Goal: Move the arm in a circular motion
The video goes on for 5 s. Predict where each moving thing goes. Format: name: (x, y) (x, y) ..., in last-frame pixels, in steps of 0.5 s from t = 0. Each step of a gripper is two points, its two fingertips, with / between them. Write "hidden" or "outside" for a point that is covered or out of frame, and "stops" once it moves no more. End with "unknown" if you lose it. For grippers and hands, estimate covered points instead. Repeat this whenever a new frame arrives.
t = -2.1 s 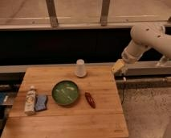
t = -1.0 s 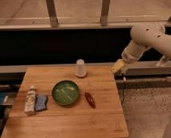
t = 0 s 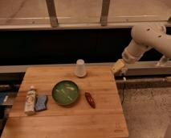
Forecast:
robot's right gripper: (113, 73)/(128, 65) (116, 62)/(130, 55) (104, 57)/(117, 50) (98, 59)/(110, 52) (98, 65)/(110, 56) (95, 74)/(106, 66) (95, 73)/(106, 66) (83, 70)/(92, 62) (75, 80)/(84, 69) (86, 88)/(97, 77) (104, 84)/(117, 76)

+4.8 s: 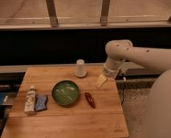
robot's right gripper: (97, 88)/(110, 79) (108, 80)/(121, 72) (100, 71)/(112, 63) (83, 67)/(94, 58) (69, 76)/(80, 65) (72, 88)/(84, 76) (92, 87)/(107, 78) (102, 78)/(116, 70) (92, 72)/(104, 64) (74, 76)/(84, 65) (69, 90)/(80, 77)

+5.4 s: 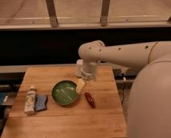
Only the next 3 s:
robot's right gripper: (79, 93)/(92, 81) (88, 81)/(100, 72) (81, 69)/(92, 60) (73, 70)/(82, 60) (65, 84)/(75, 70) (76, 93)/(88, 81) (89, 84)/(101, 74)

